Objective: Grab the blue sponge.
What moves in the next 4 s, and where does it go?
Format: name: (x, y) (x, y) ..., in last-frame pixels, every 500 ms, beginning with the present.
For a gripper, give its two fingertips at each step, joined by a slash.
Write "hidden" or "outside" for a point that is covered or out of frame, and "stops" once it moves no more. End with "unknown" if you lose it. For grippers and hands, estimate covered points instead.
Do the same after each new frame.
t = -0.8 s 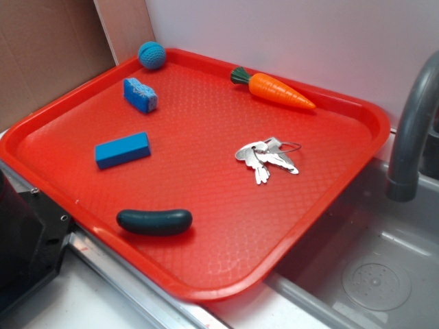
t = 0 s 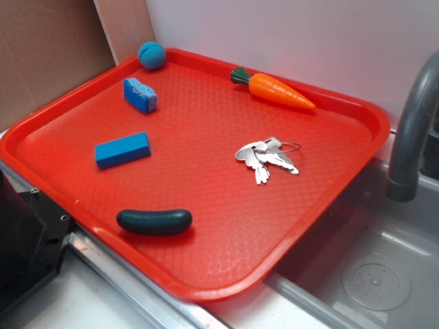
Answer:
blue sponge: (140, 95) (140, 95) (140, 95) (140, 95) (140, 95) (140, 95) (140, 95) (124, 99) (106, 104)
robot gripper: outside outside outside outside outside (86, 45)/(125, 35) (105, 70)/(145, 62) (102, 92)/(133, 86) (88, 101)/(109, 97)

